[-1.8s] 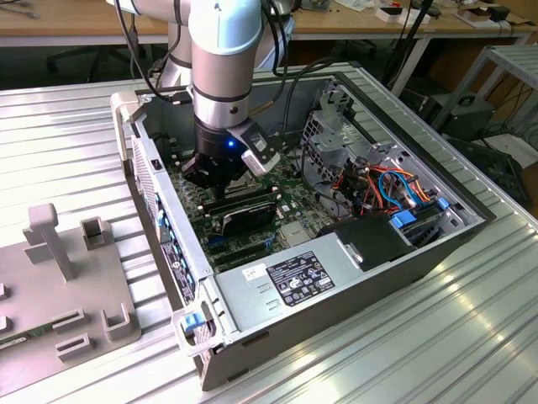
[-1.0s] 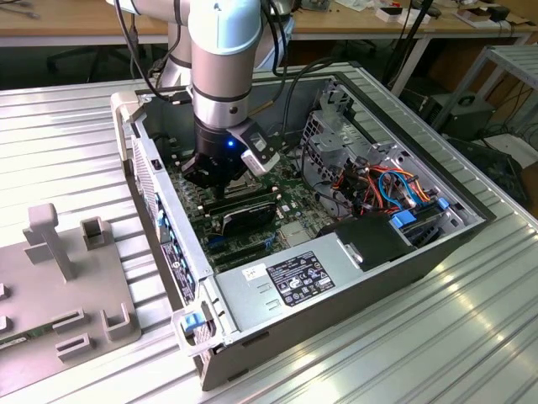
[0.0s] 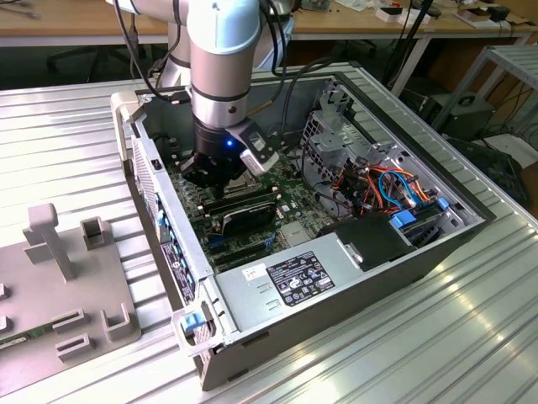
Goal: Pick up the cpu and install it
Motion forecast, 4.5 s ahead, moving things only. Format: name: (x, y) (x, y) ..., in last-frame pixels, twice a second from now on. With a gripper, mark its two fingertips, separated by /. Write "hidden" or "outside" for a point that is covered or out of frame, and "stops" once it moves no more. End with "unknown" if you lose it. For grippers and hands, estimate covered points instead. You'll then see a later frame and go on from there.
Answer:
gripper: (218, 194)/(217, 195) (217, 194)/(217, 194) (217, 194)/(216, 194) (216, 194)/(216, 194) (215, 195)/(215, 195) (217, 186)/(217, 186) (219, 186)/(219, 186) (225, 184)/(224, 184) (234, 182)/(233, 182) (237, 179)/(237, 179)

